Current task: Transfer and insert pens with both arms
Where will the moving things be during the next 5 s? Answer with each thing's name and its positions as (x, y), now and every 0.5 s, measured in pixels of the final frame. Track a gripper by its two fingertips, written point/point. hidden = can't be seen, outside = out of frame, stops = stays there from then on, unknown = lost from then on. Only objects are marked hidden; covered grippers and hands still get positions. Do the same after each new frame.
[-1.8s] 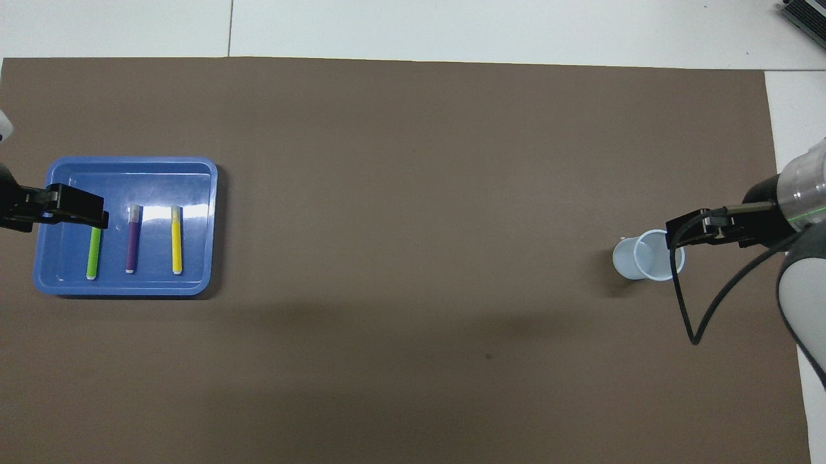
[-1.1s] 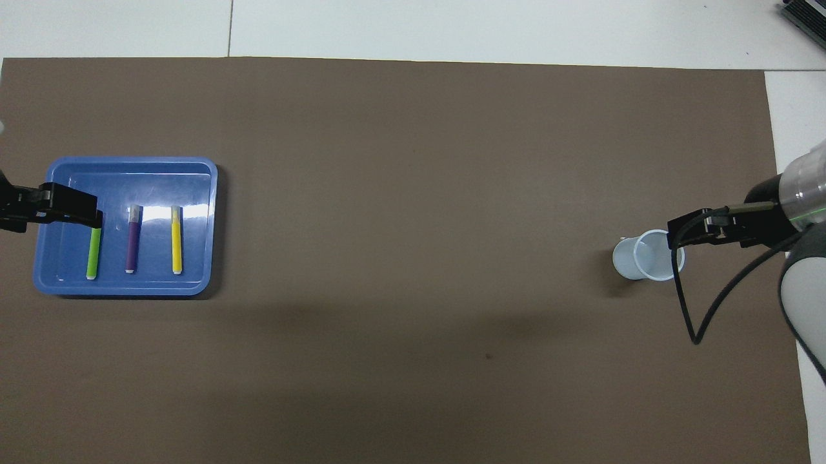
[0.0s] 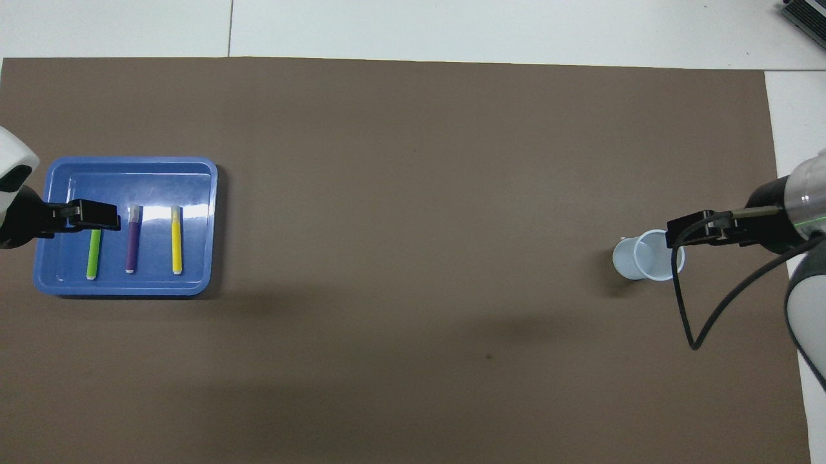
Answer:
yellow pen: (177, 240) (177, 240) (177, 240) (177, 240) (177, 240) (177, 240) (173, 241) (179, 239) (189, 223) (217, 202) (272, 197)
robot's left gripper: (114, 222)/(50, 230) (135, 218)/(79, 227) (153, 208)/(103, 216) (174, 206)/(128, 213) (184, 218)/(139, 225) (187, 226)/(151, 233) (175, 227)/(164, 229) (180, 226)/(170, 228) (188, 208)/(177, 212) (215, 187)/(208, 196) (262, 182)/(259, 194)
robot's right gripper: (738, 239)/(671, 241) (715, 244)/(652, 245) (687, 255)/(627, 252) (680, 262)/(621, 258) (666, 263)/(608, 260) (645, 265)/(591, 255) (610, 268)/(559, 248) (569, 274)/(521, 245) (552, 272)/(509, 236) (542, 270)/(501, 233) (533, 273)/(491, 236)

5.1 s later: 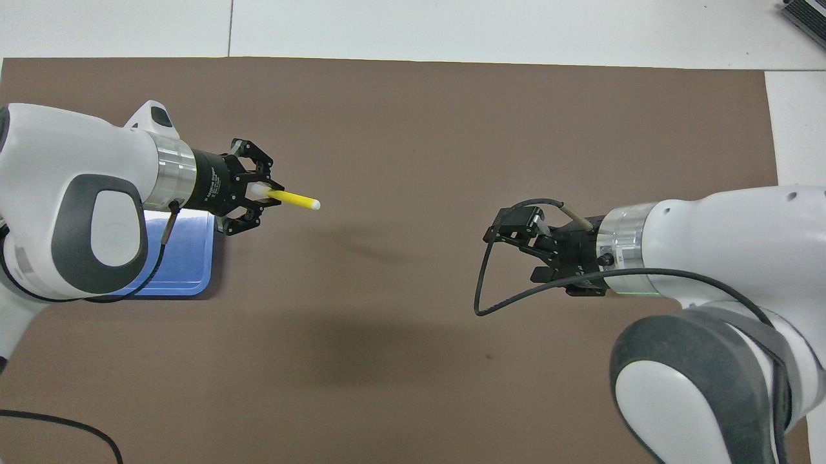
yellow pen: (285, 197) (322, 226) (350, 241) (351, 240) (352, 241) (352, 241) (352, 241) (352, 241) (354, 239) (375, 248) (450, 274)
robot's left gripper: (279, 186)/(277, 199) (314, 215)/(313, 229) (341, 229)/(343, 243) (343, 228)/(346, 242) (346, 230)/(349, 244) (346, 230)/(349, 244) (346, 230)/(349, 244) (345, 229)/(348, 243) (347, 229)/(350, 243) (350, 217)/(360, 247) (347, 220)/(356, 251)
robot's right gripper: (533, 274)/(490, 237) (518, 269)/(476, 232) (461, 260)/(423, 219) (395, 257)/(359, 216) (380, 249)/(348, 212) (375, 255)/(345, 222) (374, 250)/(351, 225) (367, 241)/(360, 233) (369, 241)/(362, 233) (386, 245)/(378, 237) (460, 265)/(450, 263)

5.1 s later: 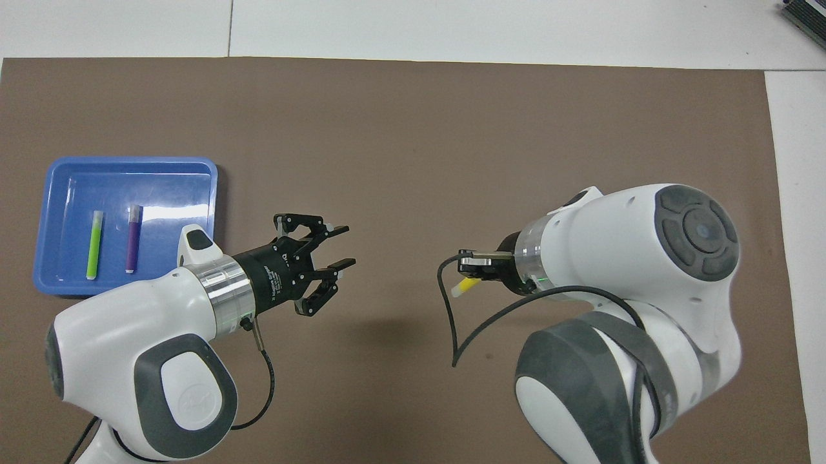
yellow pen: (471, 281) (634, 294) (688, 266) (672, 256) (662, 252) (651, 252) (651, 257) (659, 263) hidden hidden hidden
robot's left gripper: (343, 226)/(350, 256) (267, 265)/(255, 291) (163, 290)/(138, 302) (90, 293)/(59, 295) (95, 269)/(66, 269) (110, 255)/(84, 255) (124, 241)/(94, 243) (137, 236)/(110, 239) (141, 232)/(117, 234) (140, 227)/(129, 228) (139, 227)/(131, 228)
robot's right gripper: (482, 273)/(472, 272) (647, 279)/(637, 285) (696, 253)/(686, 260) (684, 243)/(675, 250) (669, 245)/(660, 251) (672, 242)/(648, 259) (685, 234)/(643, 263) (645, 236)/(601, 262) (601, 255)/(552, 261) (552, 262)/(504, 243) (522, 272)/(475, 245)

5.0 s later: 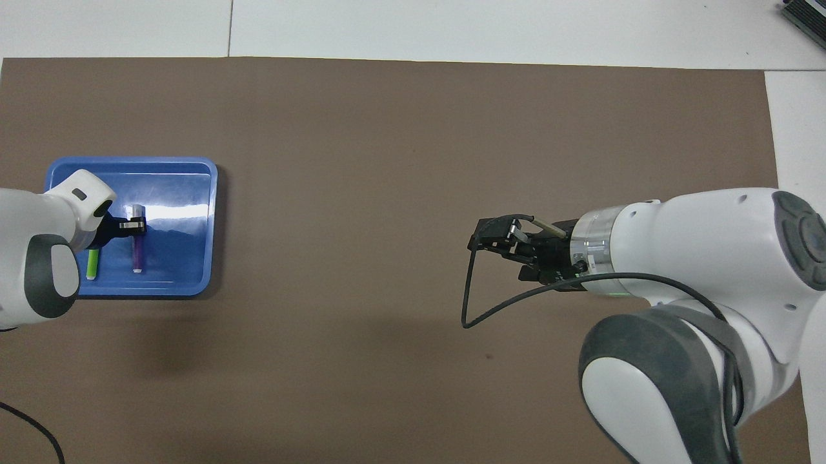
purple pen: (138, 238) (147, 231) (174, 219) (231, 210) (258, 216) (297, 242) (334, 248) stops
robot's left gripper: (140, 227)/(132, 228) (151, 218)/(143, 220) (174, 204)/(167, 209) (230, 198)/(225, 206) (257, 203)/(256, 213) (291, 234)/(292, 245) (328, 239)/(330, 249) stops
robot's right gripper: (521, 272)/(475, 245) (501, 273)/(457, 240) (501, 273)/(458, 240) (501, 272)/(458, 240) (495, 262)/(455, 226) (459, 258)/(422, 218) (420, 255)/(391, 221) (386, 255)/(360, 226) (381, 247)/(355, 217) (367, 249)/(342, 221) (362, 249)/(341, 225)

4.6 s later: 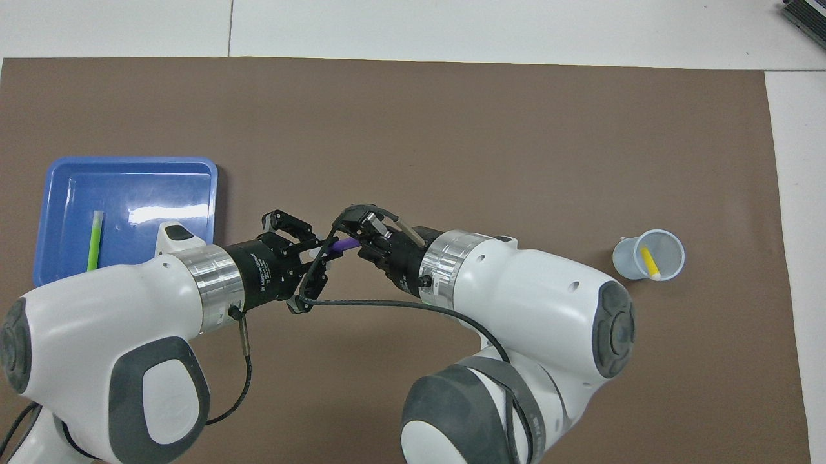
purple pen: (336, 247) (334, 249) (331, 248) (336, 242) (354, 244) (405, 259) (500, 267) (616, 261) (656, 241) (653, 247) (648, 248)
robot's left gripper: (333, 239)/(337, 250) (333, 239)/(336, 250) (329, 238)/(332, 249) (329, 237)/(333, 249) (318, 220)/(333, 263) (278, 233)/(280, 277) (206, 269)/(186, 303) (133, 293)/(97, 309) (88, 285)/(48, 288) (85, 261)/(47, 262) (102, 247)/(67, 245)
robot's right gripper: (364, 250)/(341, 224) (361, 248)/(342, 226) (355, 242)/(348, 232) (356, 241)/(348, 232) (365, 233)/(357, 223) (422, 248)/(412, 243) (507, 263)/(496, 264) (613, 247)/(602, 253) (656, 222)/(648, 232) (647, 238)/(640, 247) (660, 234)/(640, 260)

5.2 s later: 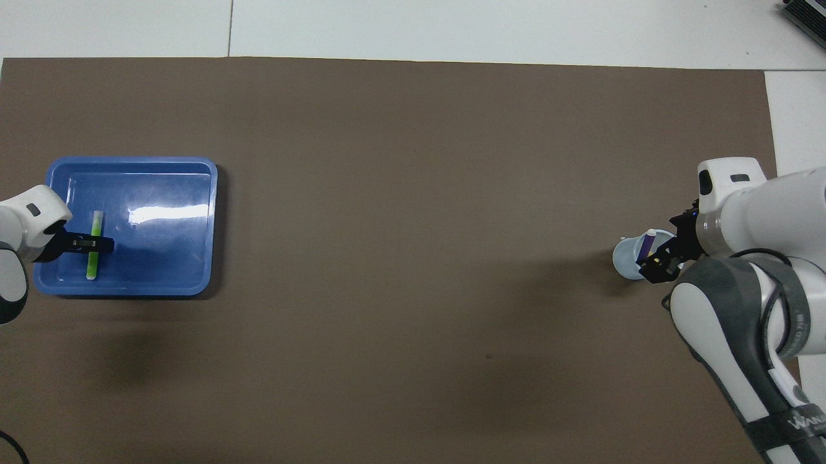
green pen: (94, 245) (95, 245) (98, 245) (100, 245) (127, 228) (173, 216) (229, 213) (271, 225) (312, 243) (339, 250) (339, 249)
robot's left gripper: (108, 244)/(73, 242) (107, 242)/(78, 241) (101, 240)/(92, 239) (101, 240)/(93, 240) (129, 222)/(121, 224) (172, 206)/(166, 212) (230, 200)/(227, 209) (270, 216)/(269, 226) (309, 234)/(311, 245) (341, 240)/(345, 250) (340, 239)/(344, 250)
robot's right gripper: (672, 225)/(642, 262) (678, 220)/(642, 261) (651, 234)/(606, 263) (619, 248)/(568, 264) (601, 258)/(549, 262) (578, 264)/(524, 258) (554, 263)/(504, 245) (520, 258)/(472, 236) (452, 262)/(406, 232) (381, 266)/(342, 234) (383, 254)/(348, 228)

